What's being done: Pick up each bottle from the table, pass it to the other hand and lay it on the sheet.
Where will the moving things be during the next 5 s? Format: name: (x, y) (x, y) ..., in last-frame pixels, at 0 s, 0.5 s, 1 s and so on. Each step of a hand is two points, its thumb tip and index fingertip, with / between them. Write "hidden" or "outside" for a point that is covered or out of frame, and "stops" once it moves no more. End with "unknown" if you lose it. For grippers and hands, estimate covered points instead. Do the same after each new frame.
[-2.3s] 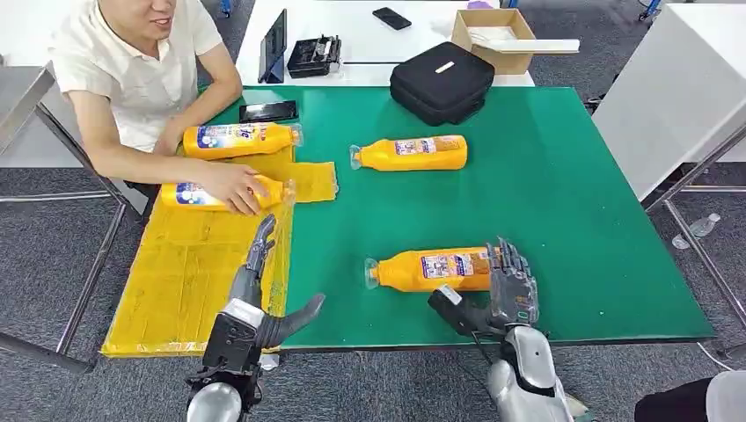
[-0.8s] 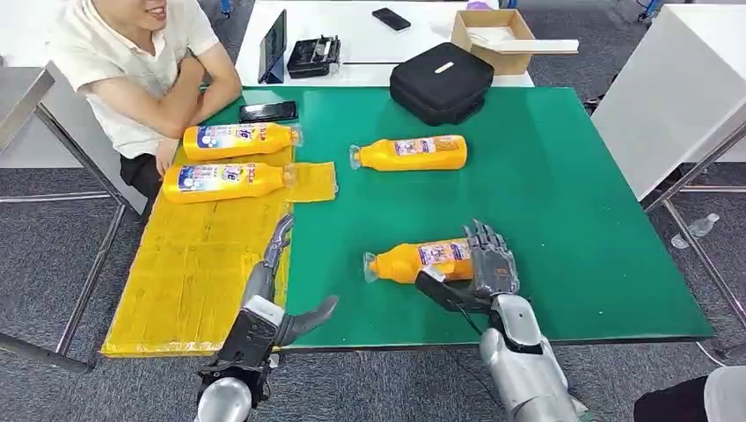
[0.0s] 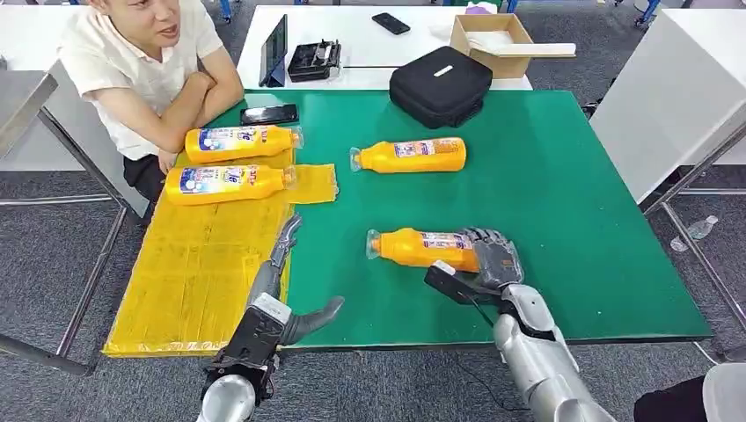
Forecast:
orange detergent bottle: (434, 249) (426, 246) (414, 242) (385, 245) (356, 247) (335, 249) (322, 250) (313, 252) (304, 252) (295, 251) (288, 249)
left robot hand: (342, 300)/(298, 216) (336, 297)/(295, 224) (328, 294)/(289, 235) (330, 295)/(293, 242) (333, 296)/(298, 248) (333, 289)/(291, 245) (332, 283)/(286, 238) (330, 278)/(285, 230) (325, 269)/(285, 216) (319, 260)/(283, 211) (313, 254)/(281, 212)
right robot hand: (460, 275)/(465, 230) (454, 278)/(459, 231) (439, 283)/(448, 232) (412, 284)/(418, 231) (384, 285)/(389, 231) (366, 287)/(369, 232) (355, 289)/(357, 235) (346, 290)/(349, 237) (335, 288)/(340, 237) (323, 291)/(331, 240) (313, 296)/(323, 245)

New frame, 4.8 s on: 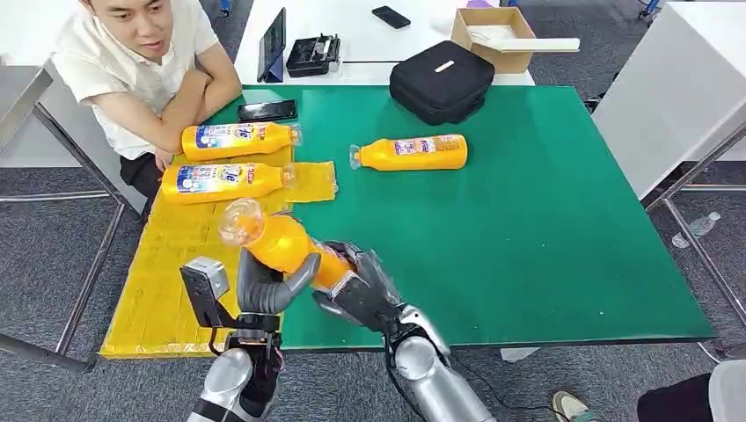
orange detergent bottle: (290, 251) (286, 247) (280, 247) (263, 251) (247, 255) (238, 256) (243, 251) (245, 248) (244, 252) stops
left robot hand: (315, 255)/(283, 212) (311, 252)/(277, 212) (307, 251)/(274, 211) (293, 260)/(274, 218) (279, 269)/(274, 225) (272, 274)/(277, 229) (278, 272)/(283, 229) (279, 271)/(284, 228) (287, 274)/(295, 226) (307, 275)/(321, 210) (314, 283)/(299, 216)
right robot hand: (315, 295)/(325, 244) (310, 297)/(321, 246) (309, 301)/(322, 239) (362, 273)/(393, 217) (416, 246)/(465, 194) (446, 229)/(507, 181) (443, 229)/(503, 182) (444, 230)/(502, 184) (448, 235)/(507, 190) (455, 243)/(516, 199) (459, 267)/(505, 210)
human hand on the left: (194, 71)/(210, 79) (194, 71)/(210, 79) (194, 71)/(210, 79) (194, 71)/(210, 79) (194, 71)/(210, 79) (194, 72)/(211, 80) (196, 75)/(213, 83) (197, 76)/(213, 84) (197, 75)/(213, 83) (201, 74)/(216, 83) (292, 123)/(295, 135)

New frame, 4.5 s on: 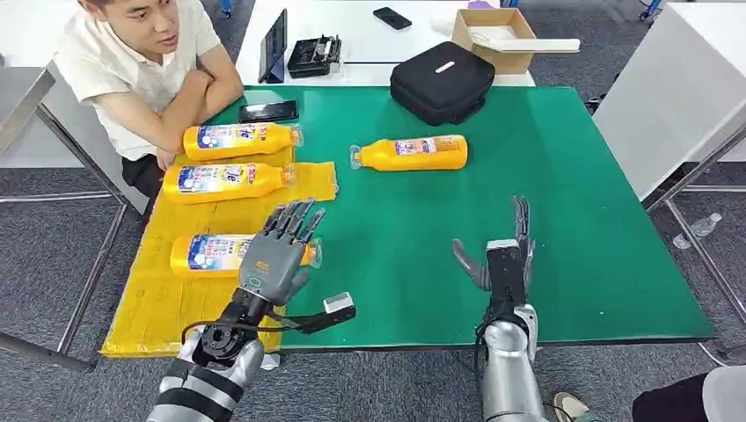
orange detergent bottle: (242, 254) (242, 254) (242, 254) (242, 254) (242, 254) (242, 254) (242, 214) (235, 209) (230, 206) stops
orange detergent bottle: (411, 153) (417, 158) (423, 164) (444, 250) (445, 263) (439, 255) (437, 244) (438, 239) (440, 232) (422, 239) (371, 232)
left robot hand: (307, 274)/(323, 210) (314, 282)/(300, 215) (321, 291)/(278, 221) (333, 301)/(293, 226) (337, 303)/(297, 228) (342, 304)/(305, 226) (349, 306)/(315, 225) (353, 308)/(320, 225) (353, 305)/(320, 226) (334, 297)/(299, 232) (335, 298)/(301, 237)
right robot hand: (455, 241)/(516, 198) (459, 266)/(506, 209) (464, 290)/(495, 220) (470, 294)/(496, 229) (470, 292)/(490, 232) (463, 281)/(482, 221) (462, 272)/(475, 217) (465, 266)/(469, 224) (467, 268)/(475, 223) (449, 280)/(457, 233) (401, 274)/(409, 221)
human hand on the left: (195, 71)/(211, 79) (286, 120)/(289, 131) (377, 169)/(368, 183) (394, 233)/(397, 258) (402, 244)/(388, 261) (256, 224)/(260, 253) (251, 205)/(236, 225) (240, 206)/(225, 224) (227, 181)/(220, 200) (212, 57)/(226, 70) (199, 63)/(212, 73)
human hand on the right: (157, 155)/(162, 173) (149, 153)/(155, 170) (142, 152)/(148, 167) (142, 153)/(148, 168) (142, 153)/(148, 169) (142, 153)/(148, 170) (144, 153)/(150, 170) (148, 155)/(153, 173) stops

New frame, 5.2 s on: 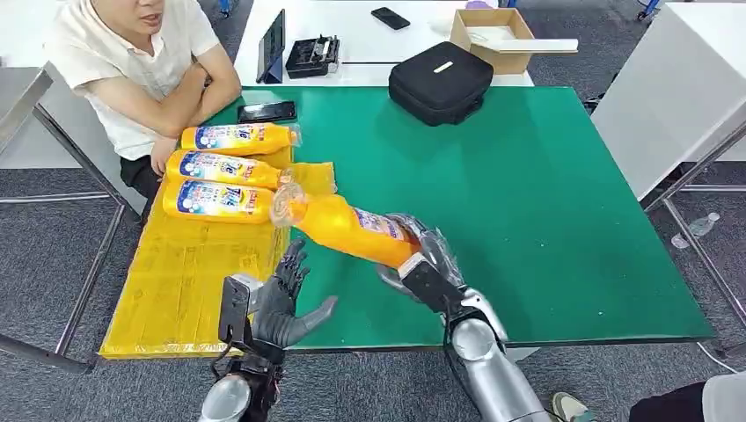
orange detergent bottle: (347, 228) (305, 230) (297, 242) (288, 255) (287, 255) (287, 254) (288, 253) (280, 253) (257, 261) (258, 274) (261, 272)
left robot hand: (336, 298)/(302, 240) (340, 297)/(307, 247) (332, 287)/(291, 237) (323, 279)/(282, 221) (321, 273)/(282, 219) (320, 269)/(283, 222) (309, 272)/(283, 222) (282, 285)/(281, 222) (279, 288)/(273, 231) (280, 298)/(278, 246) (284, 295)/(287, 244)
right robot hand: (379, 270)/(387, 216) (342, 273)/(349, 217) (334, 286)/(339, 229) (326, 295)/(330, 239) (320, 299)/(327, 243) (314, 306)/(325, 245) (319, 316)/(342, 237) (389, 284)/(433, 221) (432, 262)/(489, 206) (432, 258)/(489, 203) (430, 256)/(487, 202)

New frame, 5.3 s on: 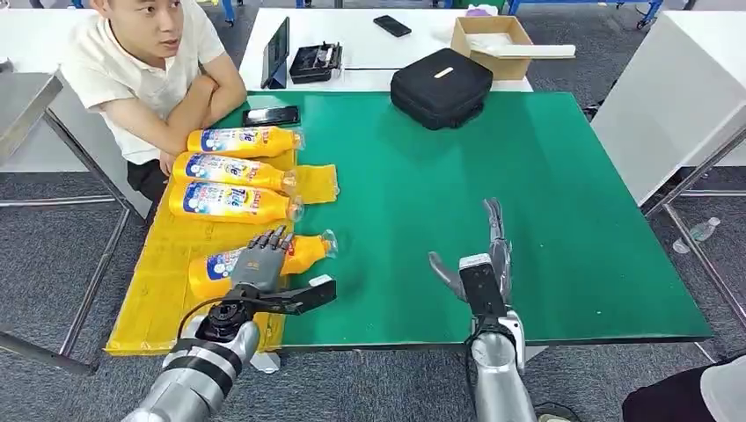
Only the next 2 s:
left robot hand: (286, 286)/(291, 234) (301, 297)/(307, 238) (309, 297)/(300, 230) (313, 288)/(278, 213) (316, 283)/(265, 203)
right robot hand: (430, 254)/(486, 200) (436, 262)/(491, 210) (451, 267)/(509, 218) (472, 271)/(535, 227) (485, 274)/(550, 232)
human hand on the left: (200, 77)/(216, 85) (199, 74)/(214, 82) (199, 69)/(215, 78) (200, 63)/(217, 75) (200, 59)/(218, 72)

